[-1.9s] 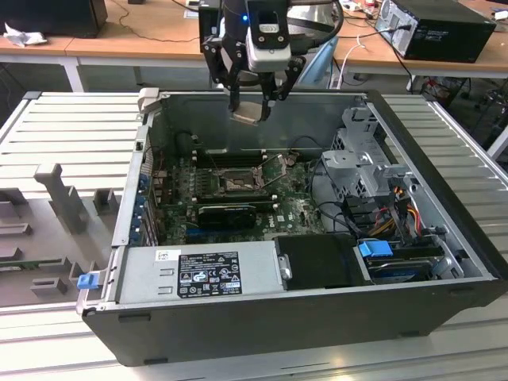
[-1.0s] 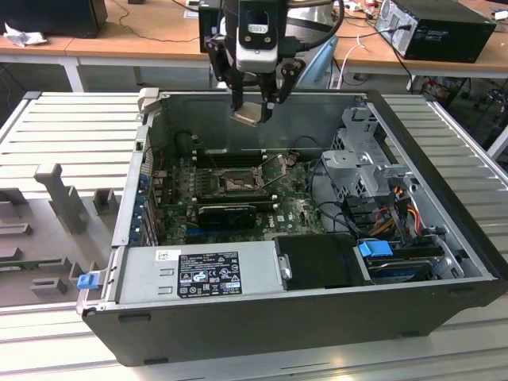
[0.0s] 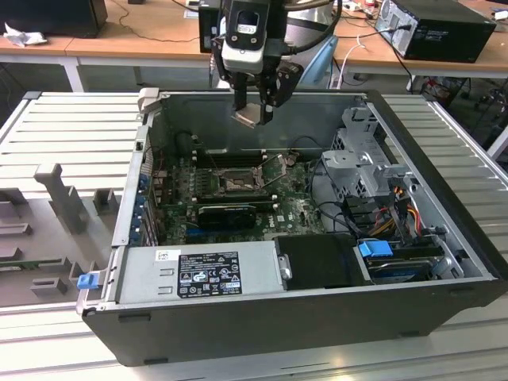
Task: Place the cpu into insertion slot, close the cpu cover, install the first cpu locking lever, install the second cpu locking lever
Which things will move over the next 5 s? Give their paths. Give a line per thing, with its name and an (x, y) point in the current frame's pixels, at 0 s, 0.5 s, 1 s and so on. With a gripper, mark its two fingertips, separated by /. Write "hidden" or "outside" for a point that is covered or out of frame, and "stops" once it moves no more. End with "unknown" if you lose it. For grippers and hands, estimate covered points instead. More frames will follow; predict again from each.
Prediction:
silver cpu chip: (248, 115) (247, 116) (245, 118) (245, 120) (245, 123) (246, 126) (246, 129) (247, 133) (247, 137) (248, 141) (247, 146)
gripper: (263, 123)/(242, 112) (262, 125)/(242, 112) (258, 128)/(239, 115) (257, 131)/(240, 117) (256, 134)/(241, 119) (256, 137)/(242, 121) (255, 140)/(244, 123) (254, 143)/(245, 126) (252, 146)/(247, 128) (251, 151)/(249, 134) (250, 157)/(248, 139)

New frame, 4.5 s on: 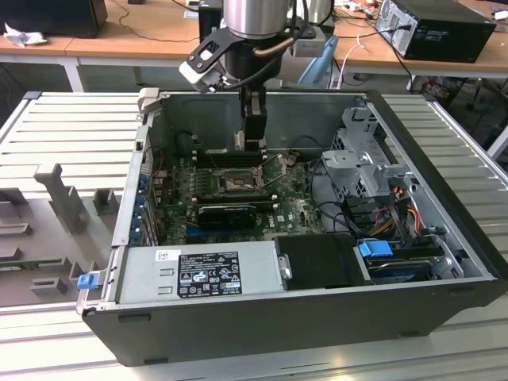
silver cpu chip: (248, 141) (247, 146) (246, 152) (245, 158) (244, 162) (243, 166) (241, 168) (240, 169) (240, 172) (240, 175) (239, 177)
gripper: (251, 151)/(249, 134) (250, 157)/(248, 139) (249, 162)/(246, 144) (248, 168)/(244, 151) (246, 174)/(243, 156) (245, 177)/(242, 159) (243, 180)/(241, 163) (242, 180)/(239, 163) (241, 182)/(239, 165) (240, 185)/(238, 168) (239, 186)/(237, 170)

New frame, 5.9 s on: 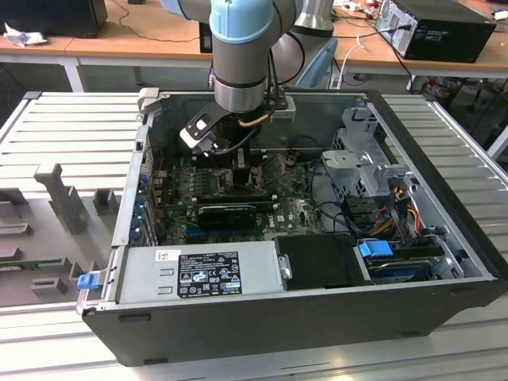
gripper: (239, 189)/(237, 173) (239, 190)/(237, 174) (238, 190)/(237, 174) (238, 190)/(237, 174) (239, 192)/(237, 172) (239, 191)/(237, 172) (239, 186)/(237, 172) (238, 181)/(238, 174) (238, 175)/(238, 175) stops

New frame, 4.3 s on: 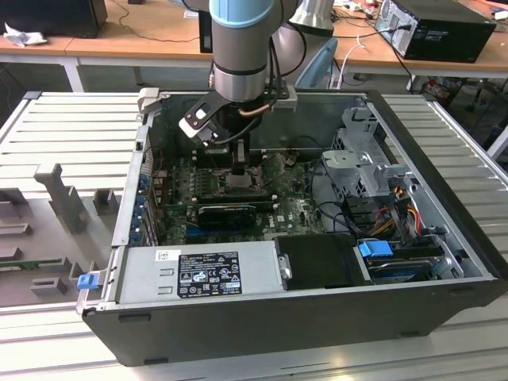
gripper: (238, 174)/(238, 174) (238, 172)/(238, 172) (244, 172)/(244, 172) (248, 172)/(248, 172) (249, 164)/(249, 164) (251, 161)/(251, 160) (263, 160)/(263, 160) (271, 160)/(271, 160) (279, 160)/(279, 159) (286, 159)/(286, 159) (289, 160)/(289, 159)

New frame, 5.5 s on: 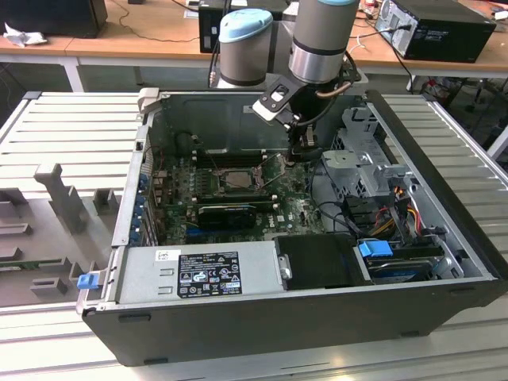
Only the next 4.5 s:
metal cpu socket cover: (271, 170) (271, 169) (267, 167) (261, 165) (254, 167) (244, 176) (240, 179) stops
gripper: (293, 162)/(293, 161) (291, 165)/(291, 165) (282, 165)/(282, 165) (274, 166)/(274, 165) (265, 166)/(265, 166) (255, 169)/(255, 168) (252, 172)/(252, 172) (242, 173)/(242, 173) stops

